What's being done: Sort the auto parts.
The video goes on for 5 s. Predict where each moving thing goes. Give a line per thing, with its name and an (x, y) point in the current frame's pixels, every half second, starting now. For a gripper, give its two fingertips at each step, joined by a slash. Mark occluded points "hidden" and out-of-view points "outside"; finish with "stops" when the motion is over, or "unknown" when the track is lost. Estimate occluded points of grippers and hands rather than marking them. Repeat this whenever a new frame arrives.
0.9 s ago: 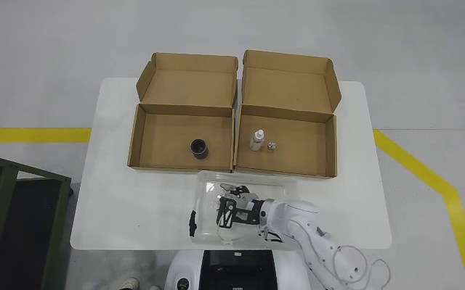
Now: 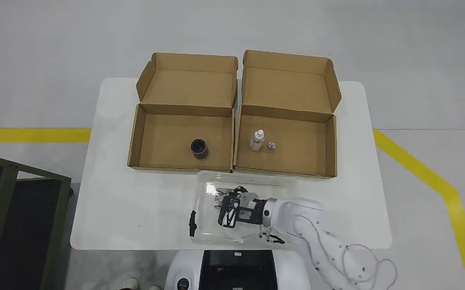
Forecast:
silver metal cylindrical part: (220, 199) (217, 195) (228, 177) (246, 160) (254, 155) (240, 160) (221, 157) (212, 150) (214, 151) hidden hidden
robot's right gripper: (215, 204)/(218, 190) (203, 205)/(209, 190) (218, 179)/(225, 167) (241, 163)/(246, 152) (259, 154)/(262, 144) (230, 166)/(238, 155) (205, 165)/(213, 153) (204, 151)/(212, 140) (205, 150)/(212, 140) (208, 152)/(214, 142) (207, 155)/(213, 144)

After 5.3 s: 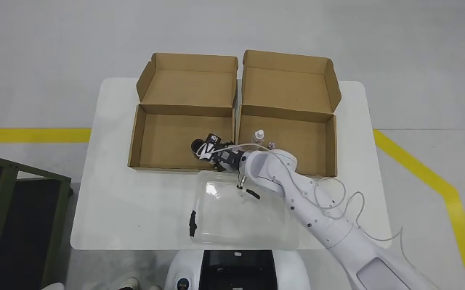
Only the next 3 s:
robot's right gripper: (205, 160)/(215, 142) (196, 158)/(208, 137) (200, 173)/(227, 128) (257, 157)/(293, 122) (307, 157)/(350, 137) (318, 168)/(362, 153) (317, 168)/(362, 153)

